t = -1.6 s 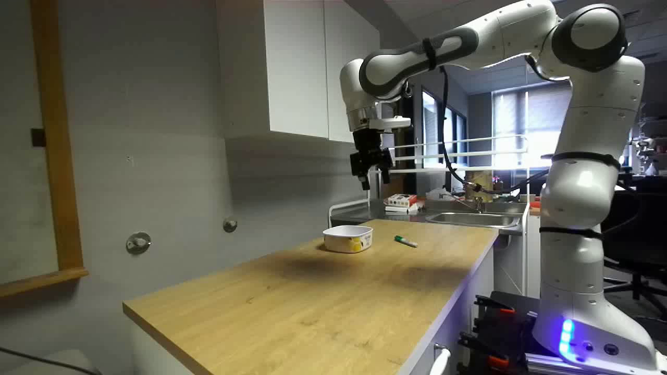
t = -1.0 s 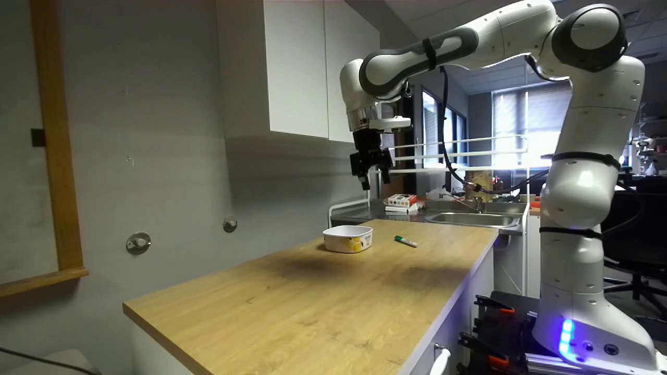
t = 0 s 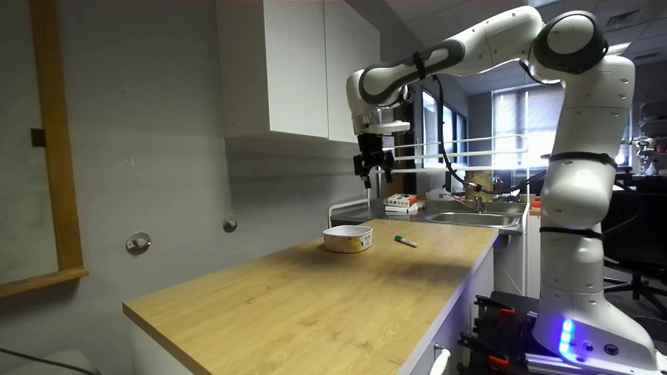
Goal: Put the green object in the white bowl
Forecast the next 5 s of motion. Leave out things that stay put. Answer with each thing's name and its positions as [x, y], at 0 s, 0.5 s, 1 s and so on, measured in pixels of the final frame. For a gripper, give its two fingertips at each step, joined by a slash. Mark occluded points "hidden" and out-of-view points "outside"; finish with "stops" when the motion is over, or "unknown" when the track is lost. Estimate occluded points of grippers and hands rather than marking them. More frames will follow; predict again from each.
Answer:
gripper: [388, 182]/[369, 187] [398, 188]/[379, 192] [407, 203]/[387, 207] [406, 206]/[386, 209] [416, 224]/[396, 229] [421, 229]/[401, 234] [417, 232]/[398, 237] [416, 240]/[397, 245] [411, 242]/[402, 244] [409, 242]/[404, 243] [405, 238]/[400, 239]

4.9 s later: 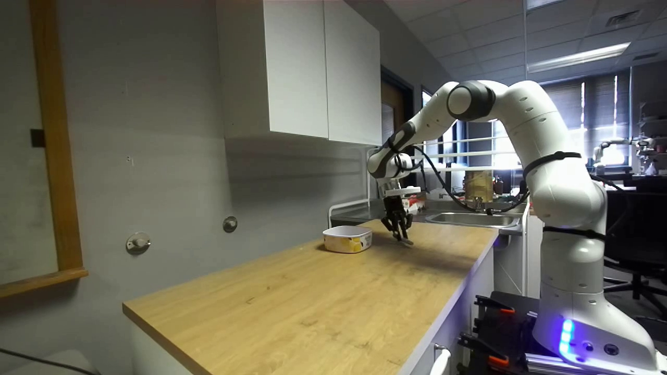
green marker: [403, 239] [394, 229] [385, 220] [377, 213] [368, 204] [362, 206] [361, 217] [363, 220] [367, 221] hidden hidden
gripper: [406, 240]/[401, 241] [399, 228]/[394, 229] [389, 220]/[383, 221] [380, 212]/[374, 213] [370, 200]/[364, 202] [364, 205]/[358, 207] [362, 215]/[357, 218] [366, 224]/[362, 227] [371, 222]/[367, 225] [368, 220]/[364, 223] [361, 226]/[356, 230]

